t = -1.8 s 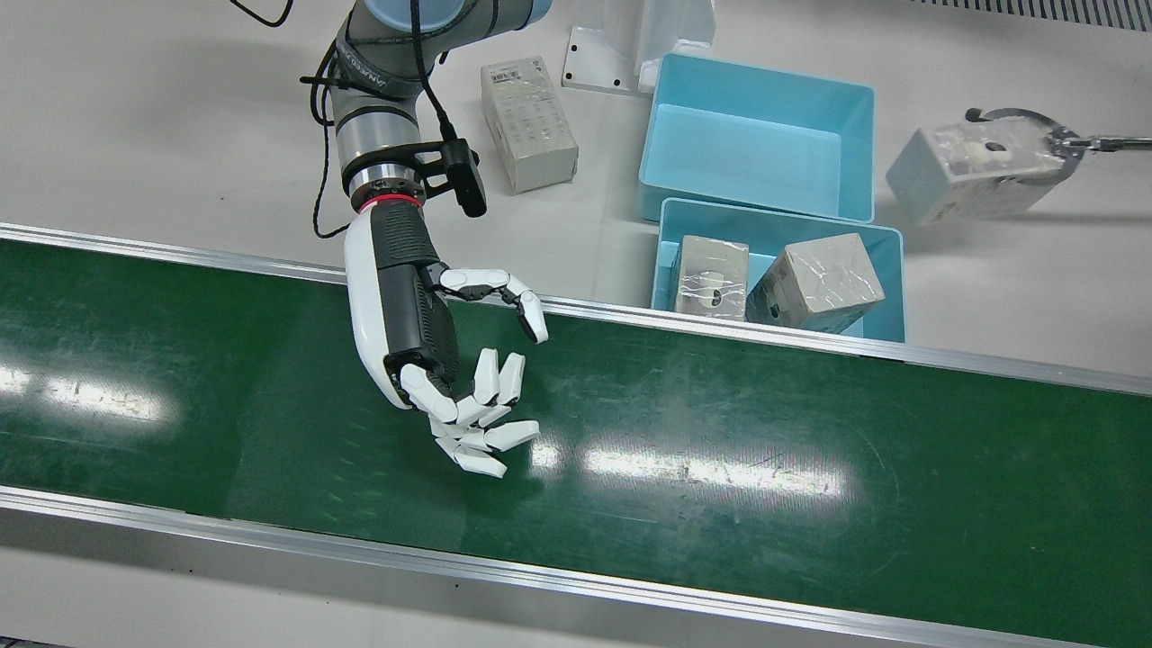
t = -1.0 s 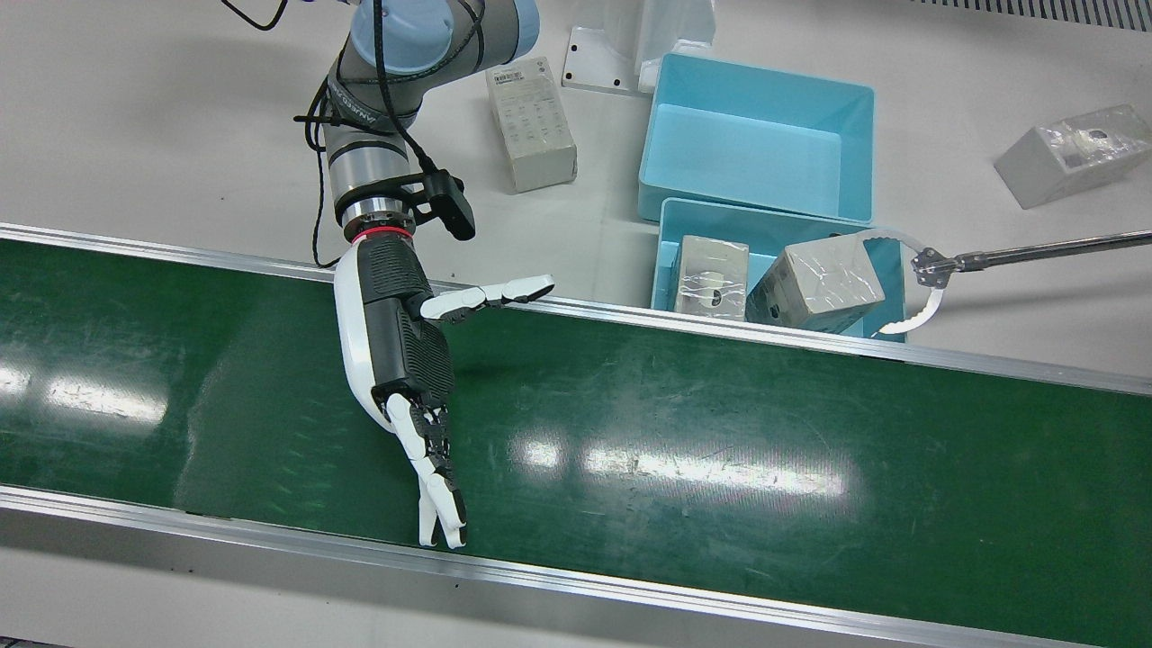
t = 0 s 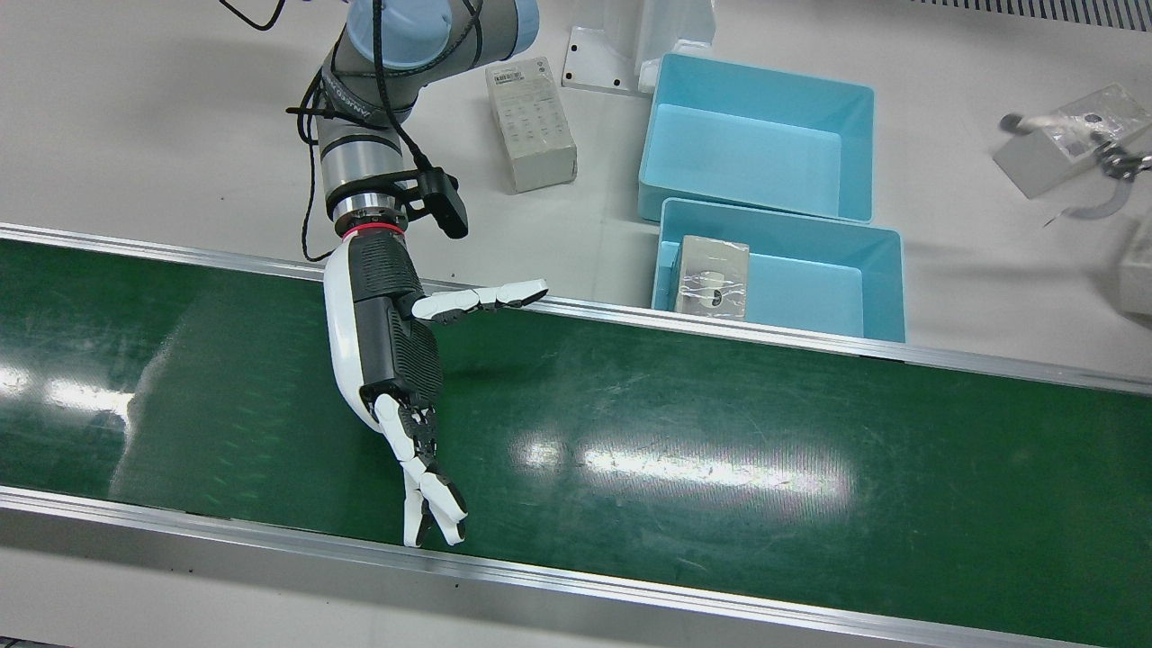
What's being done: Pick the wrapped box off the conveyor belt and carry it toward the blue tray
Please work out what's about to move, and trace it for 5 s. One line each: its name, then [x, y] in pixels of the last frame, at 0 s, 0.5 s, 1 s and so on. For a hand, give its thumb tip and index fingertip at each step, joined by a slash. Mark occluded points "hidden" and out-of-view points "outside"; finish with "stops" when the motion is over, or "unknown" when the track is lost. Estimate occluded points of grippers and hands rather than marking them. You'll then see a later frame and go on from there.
large wrapped white box: [1145, 268] [1144, 352] [1142, 435] [1141, 519] [1127, 513] [1109, 507] [1091, 501] [1069, 495] [1039, 490] [1010, 484] [978, 479]
small wrapped gray box: [711, 284] [717, 286] [723, 288] [729, 290] [734, 292] [870, 230] [1013, 165] [1115, 136] [1128, 186] [1141, 236] [1150, 272]
metal reacher tool: [1091, 160] [1036, 181] [981, 202] [926, 222] [939, 254] hidden hidden hidden hidden hidden [850, 122]
white five-fingered robot hand: [545, 288]/[457, 540] [549, 290]/[461, 541] [552, 292]/[466, 541] [556, 293]/[470, 542] [558, 285]/[473, 540] [558, 283]/[475, 532] [558, 282]/[477, 523] [558, 280]/[480, 516] [560, 276]/[483, 515] stops

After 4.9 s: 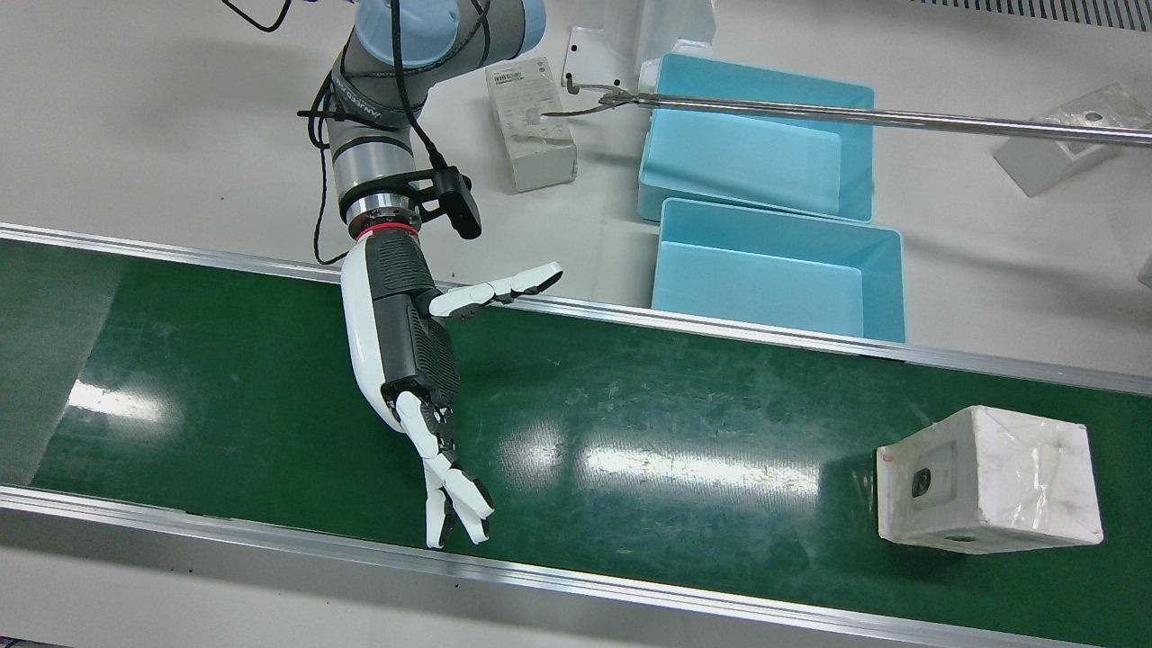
large wrapped white box: [988, 481] [952, 475] [914, 469] [876, 464] [839, 459] [803, 454] [767, 449] [731, 444] [695, 439] [658, 433] [620, 427]
gray box with printed text: [529, 124] [508, 125] [595, 115] [844, 102] [1019, 172] [1098, 203] [1098, 203] [1098, 203] [1098, 203] [1112, 219] [1133, 240]
metal reacher tool: [853, 115] [842, 140] [885, 133] [1010, 92] [1100, 135] [1126, 83] [1094, 26] [1059, 33] [1024, 41] [1013, 43] [1013, 43]
white five-fingered robot hand: [562, 270]/[488, 513] [557, 271]/[484, 512] [554, 271]/[482, 511] [554, 270]/[483, 510] [563, 267]/[496, 505] [554, 269]/[483, 510] [544, 275]/[468, 516] [546, 282]/[472, 516] [547, 288]/[476, 515] [547, 293]/[476, 516] [547, 298]/[475, 518]

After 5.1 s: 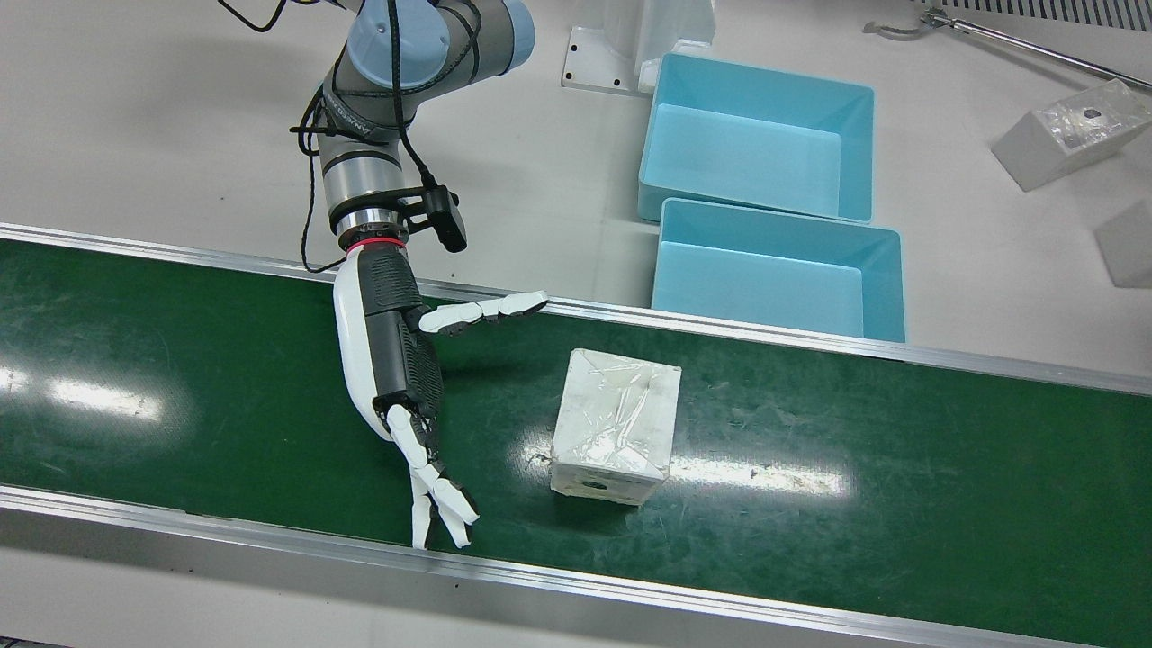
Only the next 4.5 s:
large wrapped white box: [616, 427] [578, 421] [540, 416] [503, 413] [484, 402] [565, 335] [646, 269] [723, 224] [789, 227] [823, 229]
shiny wrapped gray box: [1071, 135] [1080, 146] [1089, 157] hidden hidden hidden hidden hidden hidden hidden
white five-fingered robot hand: [547, 299]/[475, 518] [547, 300]/[477, 518] [547, 302]/[478, 518] [533, 321]/[478, 500] [525, 337]/[487, 463] [601, 253]/[552, 403] [677, 170]/[616, 343] [746, 115]/[686, 301] [799, 119]/[766, 296] [826, 121]/[806, 293]

